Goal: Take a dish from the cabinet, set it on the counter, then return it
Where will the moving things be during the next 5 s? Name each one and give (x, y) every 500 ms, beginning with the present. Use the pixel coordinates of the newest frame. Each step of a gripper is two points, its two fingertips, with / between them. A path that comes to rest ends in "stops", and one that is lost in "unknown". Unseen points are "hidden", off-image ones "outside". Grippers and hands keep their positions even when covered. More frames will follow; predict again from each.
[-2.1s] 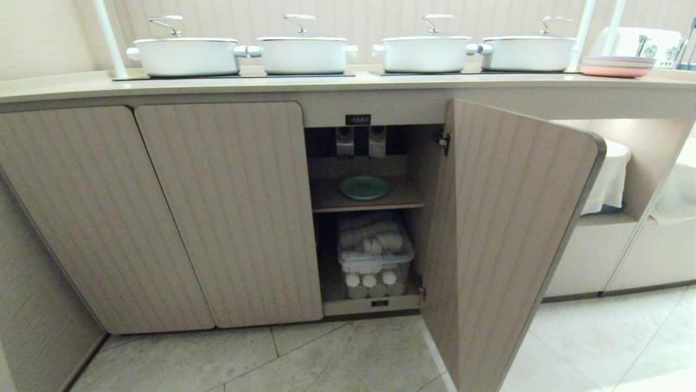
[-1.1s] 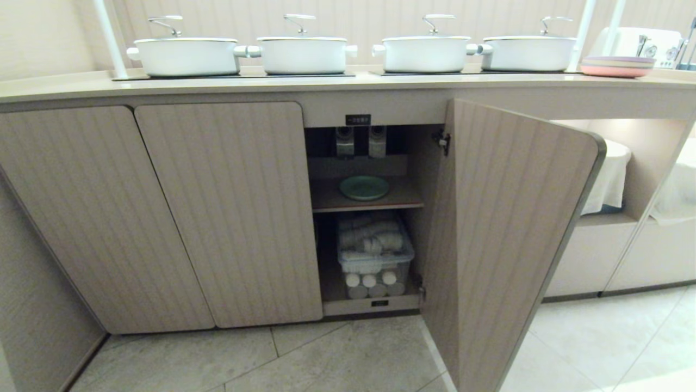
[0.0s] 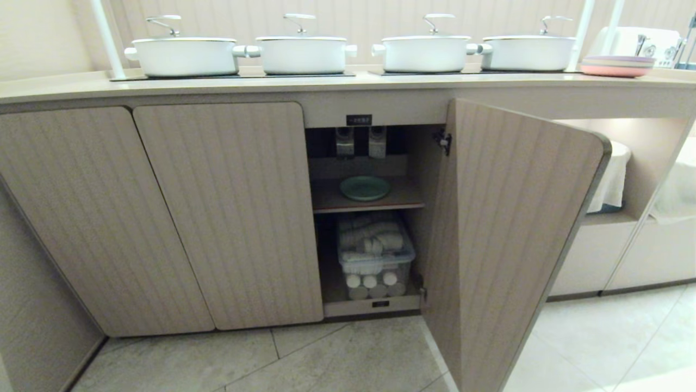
green plate: (364, 187) (388, 189) (399, 189) (401, 189) (402, 192) (406, 203) (412, 218) (416, 227) stops

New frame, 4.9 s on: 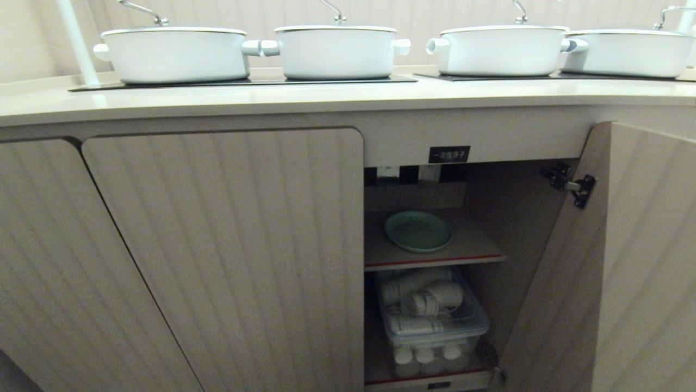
robot's right gripper: outside outside outside (680, 385)/(683, 383) (608, 297)/(610, 296) (525, 249)/(527, 249) (495, 234)/(497, 234) (480, 226)/(481, 225) (473, 216)/(474, 216) (470, 212)/(472, 212) (472, 207)/(474, 207)

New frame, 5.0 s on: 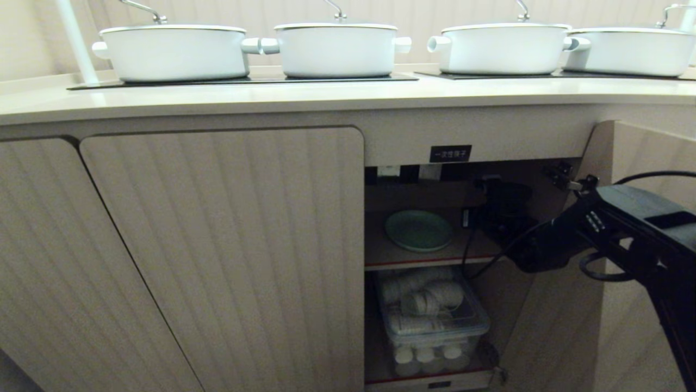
robot's right gripper: (472, 207)/(474, 207) (471, 210)/(472, 209) (461, 210)/(483, 209) (454, 202)/(486, 201) (449, 199)/(484, 197) (446, 199)/(482, 197) (445, 207)/(481, 205) (446, 216)/(482, 212) (446, 224)/(482, 220) (442, 232)/(477, 228) (442, 238)/(477, 234)

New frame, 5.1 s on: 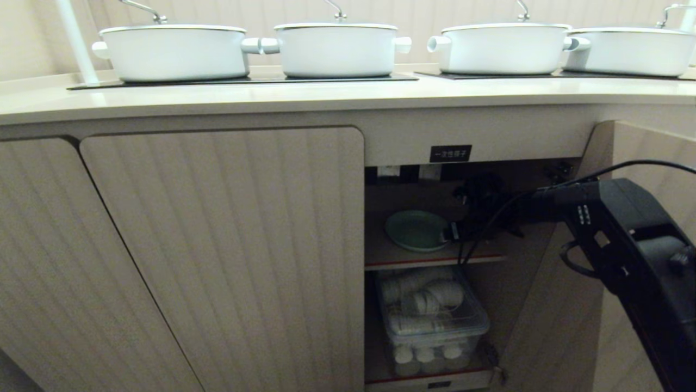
robot's right gripper: (442, 239)/(477, 234) (442, 239)/(477, 235) (442, 241)/(476, 237) (440, 242)/(474, 238) (438, 240)/(472, 237) (438, 242)/(471, 239) (438, 243)/(471, 240) (438, 245)/(472, 242) (442, 245)/(468, 243) (453, 243)/(456, 243) (453, 244)/(456, 243)

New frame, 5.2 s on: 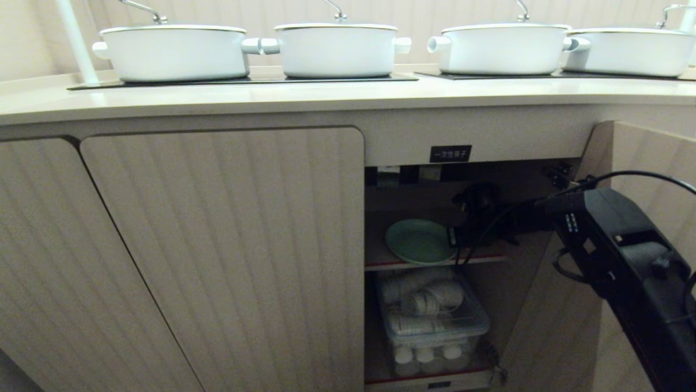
green plate: (421, 242) (421, 245) (422, 248) (425, 252) (428, 257) (434, 262) (438, 271) (442, 281) (450, 292) (466, 315) (487, 344)
robot's right gripper: (453, 244)/(456, 244) (455, 245)/(458, 245) (459, 244)/(462, 244) (463, 249)/(466, 250) (467, 253)/(469, 253) (474, 257)/(476, 257) (479, 265)/(482, 266) (483, 274)/(485, 274) (495, 284)/(497, 285) (516, 306)/(519, 306) (540, 331)/(544, 332)

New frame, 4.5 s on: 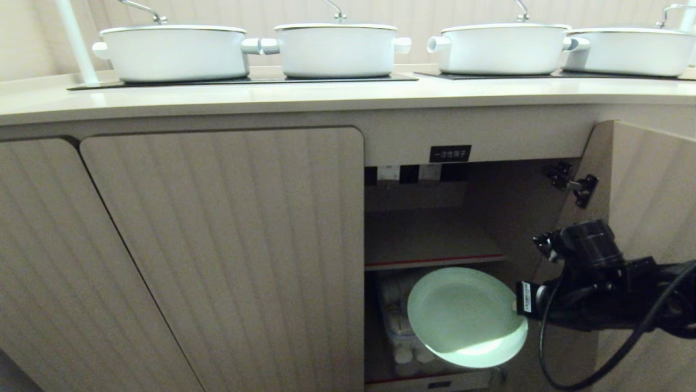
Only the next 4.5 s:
green plate: (468, 317) (488, 345) hidden hidden hidden hidden hidden hidden hidden hidden
robot's right gripper: (517, 307)/(520, 308) (542, 333)/(545, 334) (573, 377)/(577, 378) outside outside outside outside outside outside outside

